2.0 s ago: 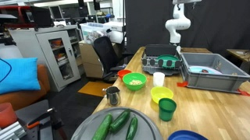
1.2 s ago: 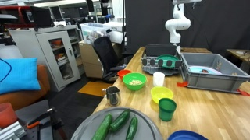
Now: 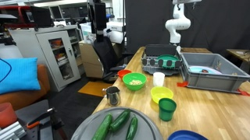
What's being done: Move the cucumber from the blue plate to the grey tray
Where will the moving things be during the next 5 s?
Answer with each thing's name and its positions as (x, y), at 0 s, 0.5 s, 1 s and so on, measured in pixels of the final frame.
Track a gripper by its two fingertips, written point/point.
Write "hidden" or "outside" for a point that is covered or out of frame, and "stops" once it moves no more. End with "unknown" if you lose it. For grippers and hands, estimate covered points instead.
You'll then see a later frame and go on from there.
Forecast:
black two-finger gripper: (94, 33)/(100, 41) (100, 37)/(107, 46) (111, 48)/(118, 58) (122, 58)/(129, 71) (128, 66)/(136, 82) (135, 87)/(152, 112) (135, 113)/(161, 138) (136, 111)/(161, 138) (145, 117)/(172, 138) (154, 128)/(183, 138) (157, 136)/(186, 138)

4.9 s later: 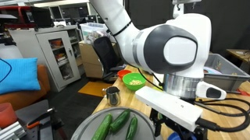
black two-finger gripper: (157, 136)/(186, 138) (159, 136)/(188, 138) (165, 138)/(194, 138) (171, 138)/(194, 138) (177, 138)/(193, 138) (182, 138)/(193, 138) outside (172, 138)/(186, 138) outside outside outside

